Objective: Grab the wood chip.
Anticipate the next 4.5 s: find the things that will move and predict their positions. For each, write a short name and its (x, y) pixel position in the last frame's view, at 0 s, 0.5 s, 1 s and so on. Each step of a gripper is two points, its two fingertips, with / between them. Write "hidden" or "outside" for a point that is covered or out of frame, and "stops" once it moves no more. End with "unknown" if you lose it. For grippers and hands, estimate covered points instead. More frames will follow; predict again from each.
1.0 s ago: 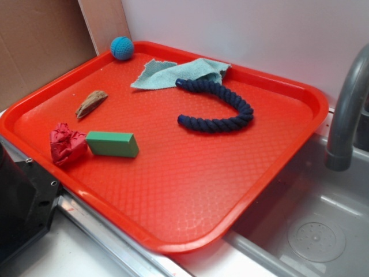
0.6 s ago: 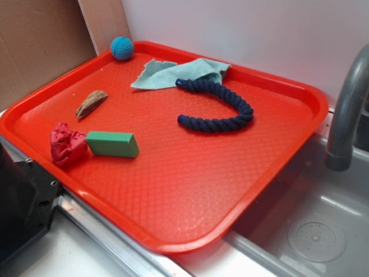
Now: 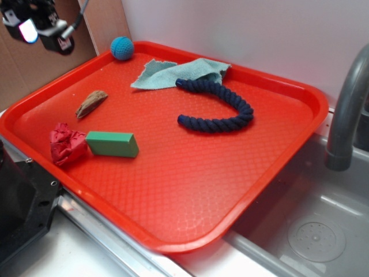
brown wood chip: (92, 104) (92, 104) (92, 104) (92, 104) (92, 104) (92, 104) (92, 104) (88, 106) (83, 110) (46, 51)
robot's right gripper: (37, 47)/(65, 56) (36, 58)/(65, 65) (71, 95)/(101, 104) (87, 102)/(115, 112) (60, 74)/(72, 79) (63, 68)/(81, 75) (78, 88)/(104, 99) (91, 101)/(110, 112) (88, 103)/(101, 110) (61, 51)/(74, 58)

